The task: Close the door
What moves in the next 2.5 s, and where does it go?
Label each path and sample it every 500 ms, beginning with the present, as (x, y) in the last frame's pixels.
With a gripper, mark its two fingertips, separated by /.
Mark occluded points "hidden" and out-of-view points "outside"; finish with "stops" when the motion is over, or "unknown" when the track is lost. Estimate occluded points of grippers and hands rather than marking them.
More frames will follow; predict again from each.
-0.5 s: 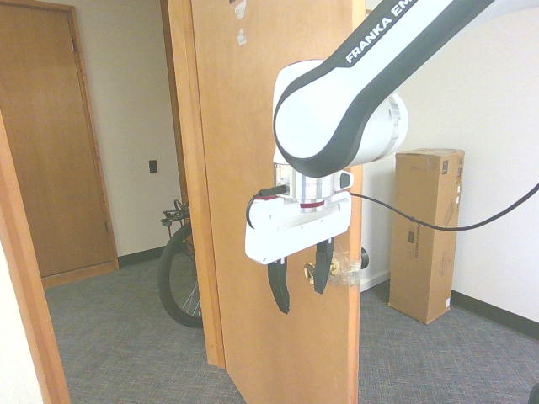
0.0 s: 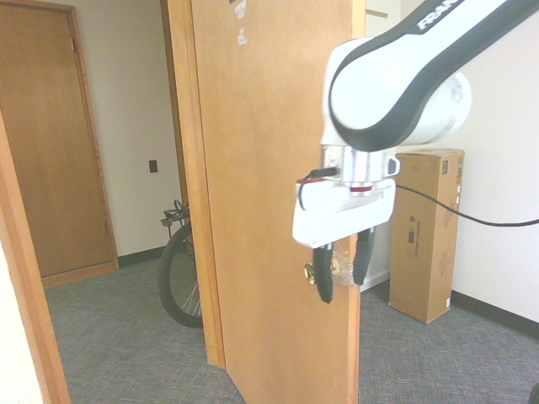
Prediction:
wooden door with brass knob: (283, 198) (283, 198) (283, 198) (282, 198) (257, 199) (174, 199)
white robot gripper with black fingers: (328, 302)/(358, 284) (393, 260)/(423, 251) (426, 229)/(456, 228) (399, 214)/(429, 222) (305, 236)/(333, 252) (158, 259)/(200, 272)

